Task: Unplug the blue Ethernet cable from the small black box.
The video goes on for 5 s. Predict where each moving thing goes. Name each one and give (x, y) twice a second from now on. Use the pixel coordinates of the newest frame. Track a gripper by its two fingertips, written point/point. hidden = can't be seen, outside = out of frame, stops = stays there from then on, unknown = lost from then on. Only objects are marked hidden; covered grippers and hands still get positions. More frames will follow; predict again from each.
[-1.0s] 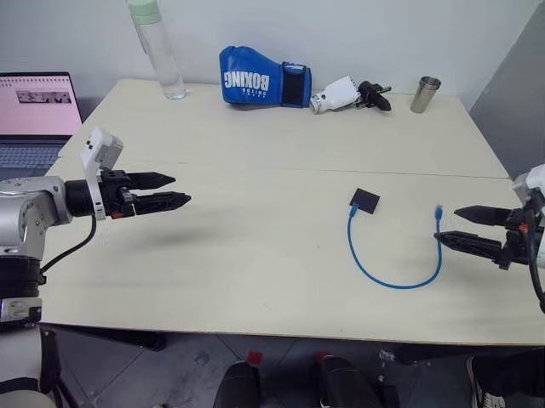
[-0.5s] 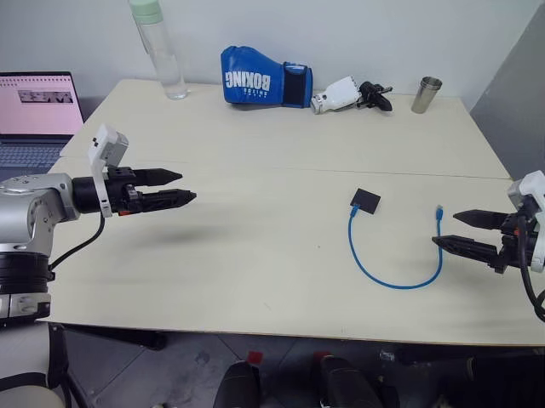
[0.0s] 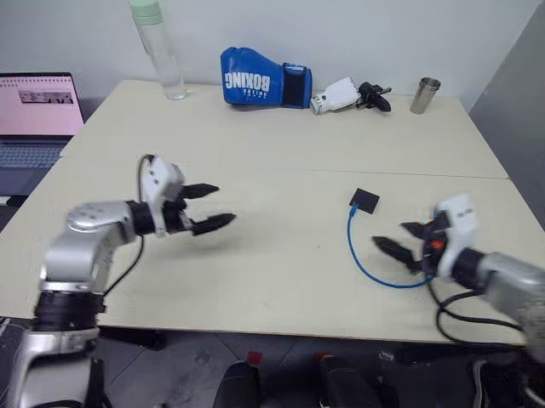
small black box: (364, 201) (364, 201) (364, 201) (349, 187) (341, 153) (323, 152) (306, 151) (299, 149) stops
blue Ethernet cable: (395, 251) (395, 251) (395, 251) (399, 247) (413, 225) (403, 209) (392, 193) (388, 187) stops
left gripper: (219, 188)/(236, 216) (261, 208)/(275, 244) (260, 205)/(275, 240) (259, 196)/(275, 230) (258, 163)/(276, 193) (276, 156)/(288, 178) (294, 148)/(300, 164) (301, 146)/(306, 155) stops
right gripper: (400, 224)/(372, 238) (366, 217)/(337, 227) (363, 214)/(340, 215) (356, 204)/(349, 206) (357, 169)/(351, 174) (344, 161)/(341, 168) (331, 154)/(330, 162) (323, 147)/(322, 160) (333, 135)/(327, 161) (341, 131)/(332, 165) (318, 150)/(314, 170)

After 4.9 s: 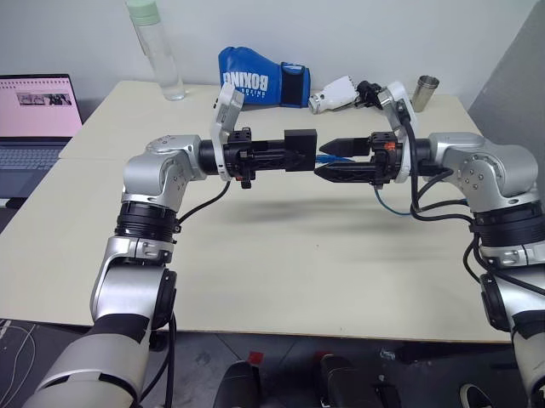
small black box: (301, 150) (301, 150) (302, 151) (303, 151) (303, 150) (302, 150) (298, 152) (294, 155) (282, 152) (256, 144) (230, 136)
blue Ethernet cable: (391, 187) (392, 188) (393, 193) (393, 194) (393, 194) (394, 197) (399, 211) (403, 226) (395, 229) (387, 229) (378, 228)
left gripper: (301, 147)/(305, 156) (302, 147)/(306, 157) (303, 147)/(306, 157) (304, 148)/(308, 157) (304, 147)/(308, 156) (303, 147)/(307, 156) (299, 149)/(303, 159) (295, 151)/(299, 161) (282, 149)/(287, 158) (255, 141)/(261, 149) (228, 133)/(236, 139)
right gripper: (318, 149)/(313, 172) (319, 154)/(317, 165) (320, 156)/(319, 161) (321, 156)/(319, 164) (323, 156)/(318, 164) (328, 160)/(322, 168) (343, 181)/(338, 188) (359, 202)/(354, 207) (366, 203)/(352, 215) (356, 187)/(341, 207) (347, 171)/(330, 198)

